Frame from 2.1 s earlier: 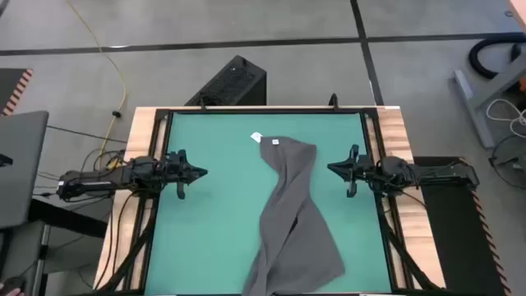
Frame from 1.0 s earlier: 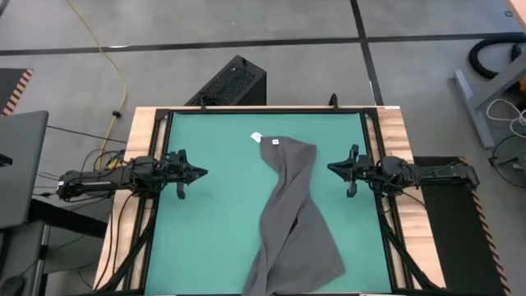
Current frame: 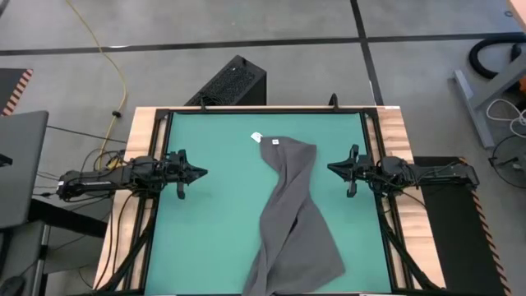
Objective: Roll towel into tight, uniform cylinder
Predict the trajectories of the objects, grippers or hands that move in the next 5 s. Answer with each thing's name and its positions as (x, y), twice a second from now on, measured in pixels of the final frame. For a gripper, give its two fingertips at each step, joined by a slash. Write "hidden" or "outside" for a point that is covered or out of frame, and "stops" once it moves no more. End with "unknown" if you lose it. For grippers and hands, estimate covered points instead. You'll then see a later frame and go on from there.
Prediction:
gray towel: (293, 226) (293, 226) (293, 226) (293, 226) (293, 226) (293, 226) (293, 226) (293, 226) (293, 226) (292, 226) (281, 220)
robot's left gripper: (207, 172)/(207, 172) (207, 172)/(207, 172) (207, 165)/(207, 165) (223, 163)/(223, 163) (241, 172)/(241, 172) (238, 174)/(240, 179) (237, 182)/(238, 188) (237, 190)/(237, 196) (237, 186)/(238, 192) stops
robot's right gripper: (327, 168)/(327, 166) (327, 168)/(327, 166) (329, 164)/(329, 161) (319, 151)/(320, 149) (287, 146)/(288, 142) (284, 151)/(285, 140) (279, 146)/(279, 145) (279, 164)/(279, 157) (265, 141)/(266, 133) (264, 141)/(264, 141) (257, 127)/(257, 127)

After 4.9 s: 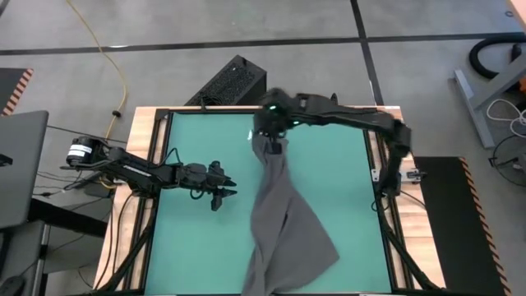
gray towel: (285, 226) (265, 194) (271, 173) (277, 152) (291, 165) (310, 202) (310, 209) (297, 197) (284, 184) (268, 183) (249, 189)
robot's left gripper: (237, 185)/(238, 192) (237, 185)/(238, 191) (238, 185)/(239, 191) (236, 169)/(237, 176) (232, 165)/(233, 172) (256, 171)/(256, 178) (290, 188)/(289, 194) (286, 197)/(285, 204) (270, 183)/(270, 183) (222, 176)/(222, 176) (213, 206)/(213, 206)
robot's right gripper: (256, 132)/(256, 132) (286, 85)/(286, 85) (284, 94)/(284, 94) (301, 49)/(301, 49) (383, 112)/(383, 111) (348, 160)/(347, 160) (350, 179)/(350, 179) (351, 175)/(351, 174) (340, 162)/(340, 162) (323, 163)/(323, 162) (325, 188)/(326, 187)

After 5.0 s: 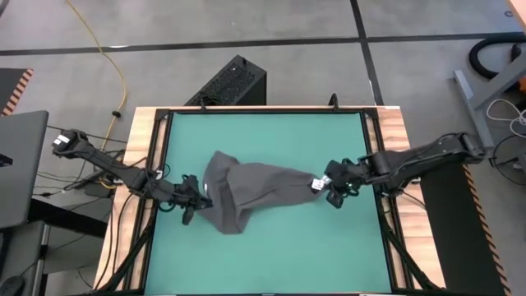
robot's left gripper: (213, 206)/(213, 206) (212, 208)/(212, 214) (221, 197)/(220, 205) (234, 191)/(232, 198) (237, 186)/(233, 190) (246, 183)/(246, 183) (259, 167)/(259, 167) (258, 167)/(258, 167) (257, 167)/(257, 167) (255, 168)/(255, 168) (259, 173)/(258, 178)
robot's right gripper: (325, 188)/(326, 187) (325, 194)/(328, 188) (326, 195)/(329, 187) (325, 194)/(328, 186) (325, 193)/(328, 186) (324, 193)/(326, 186) (298, 183)/(300, 174) (267, 186)/(269, 174) (252, 185)/(257, 173) (257, 175)/(258, 173) (276, 168)/(276, 167)

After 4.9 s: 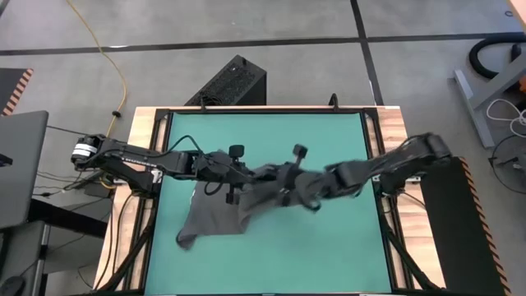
gray towel: (243, 198) (258, 202) (265, 207) (270, 210) (270, 210) (274, 191) (273, 165) (268, 170) (264, 185) (266, 189) (269, 190)
robot's left gripper: (257, 175)/(257, 177) (260, 166)/(260, 177) (266, 181)/(263, 191) (274, 184)/(271, 193) (273, 192)/(270, 197) (260, 176)/(260, 176) (224, 138)/(224, 138) (211, 145)/(211, 145) (234, 210)/(234, 210) (239, 219)/(237, 224) (227, 185)/(225, 193)
robot's right gripper: (269, 165)/(269, 165) (308, 167)/(308, 166) (313, 173)/(314, 172) (313, 174)/(313, 173) (314, 174)/(314, 173) (326, 161)/(326, 160) (335, 148)/(335, 147) (338, 139)/(338, 137) (341, 164)/(341, 163) (350, 168)/(350, 167) (352, 174)/(353, 173)

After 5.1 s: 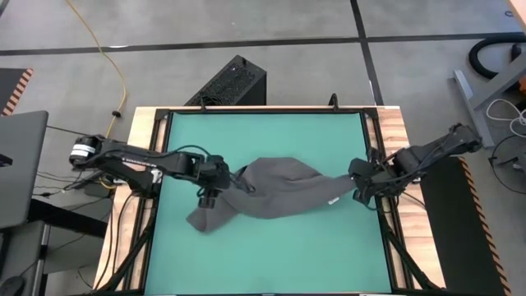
gray towel: (270, 191) (269, 191) (259, 166) (285, 136) (279, 164) (274, 173) (271, 174) (268, 176) (268, 174) (271, 153) (261, 172)
robot's left gripper: (224, 183)/(222, 191) (218, 184)/(218, 187) (222, 133)/(222, 133) (206, 89)/(206, 89) (200, 189)/(200, 189) (199, 220)/(198, 223) (191, 205)/(189, 214) (200, 202)/(198, 211) (207, 203)/(207, 203) (193, 121)/(193, 121) (199, 208)/(199, 208)
robot's right gripper: (352, 176)/(352, 175) (350, 179)/(351, 179) (344, 157)/(344, 156) (355, 118)/(356, 117) (345, 198)/(345, 197) (347, 216)/(347, 216) (350, 214)/(350, 213) (349, 213)/(349, 212) (344, 207)/(344, 206) (354, 143)/(354, 142) (348, 195)/(348, 194)

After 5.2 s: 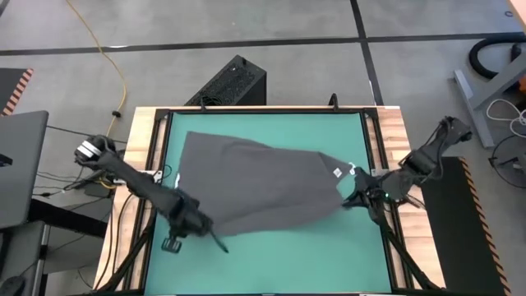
gray towel: (256, 184) (251, 190) (252, 191) (251, 192) (252, 191) (260, 192) (282, 179) (303, 152) (309, 140) (308, 130) (299, 126)
robot's left gripper: (184, 235)/(184, 235) (183, 235)/(183, 238) (175, 239)/(172, 248) (169, 238)/(168, 248) (169, 238)/(169, 239) (187, 201)/(187, 201) (180, 141)/(180, 141) (205, 112)/(205, 112) (202, 88)/(202, 88) (201, 85)/(201, 85) (191, 86)/(191, 86)
robot's right gripper: (344, 206)/(343, 205) (343, 218)/(343, 218) (342, 223)/(342, 222) (342, 223)/(342, 222) (342, 224)/(342, 223) (355, 233)/(354, 232) (361, 145)/(362, 144) (397, 100)/(397, 99) (397, 98)/(398, 97) (396, 93)/(396, 92) (389, 104)/(388, 103)

